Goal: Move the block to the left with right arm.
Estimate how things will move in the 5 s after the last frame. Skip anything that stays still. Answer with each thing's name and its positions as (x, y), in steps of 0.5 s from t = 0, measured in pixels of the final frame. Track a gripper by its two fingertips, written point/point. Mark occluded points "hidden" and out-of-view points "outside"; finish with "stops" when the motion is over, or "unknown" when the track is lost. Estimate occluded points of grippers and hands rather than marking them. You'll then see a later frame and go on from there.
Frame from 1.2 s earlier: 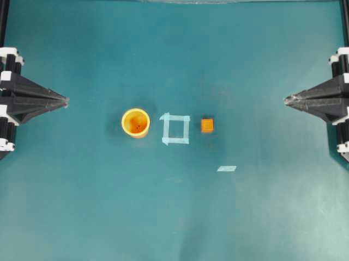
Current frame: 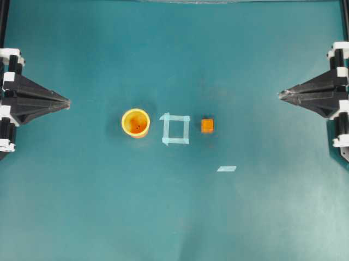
orange block: (207, 126) (207, 126) (207, 126) (207, 126) (207, 126) (207, 126) (207, 126) (207, 126) (206, 125) (205, 122) (193, 113)
right gripper: (279, 94)/(279, 97) (271, 91)/(271, 95) (243, 89)/(243, 93) (228, 85)/(225, 105) (217, 92)/(215, 115) (207, 99)/(205, 126) (204, 105)/(202, 132) (205, 113)/(204, 135) (204, 117)/(204, 132) (202, 115)/(201, 127) (190, 106)/(189, 120)

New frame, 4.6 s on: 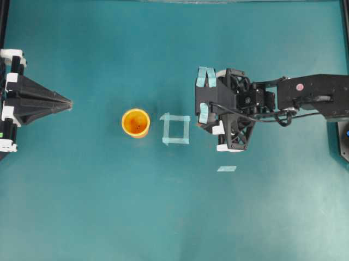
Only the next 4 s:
orange block: (203, 120) (189, 111) (175, 106) (147, 102) (120, 99) (93, 100) (76, 110) (69, 118) (62, 118)
right gripper: (201, 114)/(200, 126) (187, 103)/(186, 118) (173, 98)/(171, 114) (145, 94)/(143, 111) (117, 90)/(115, 107) (90, 92)/(88, 108) (73, 102)/(71, 119) (66, 109)/(64, 126) (59, 109)/(57, 126)

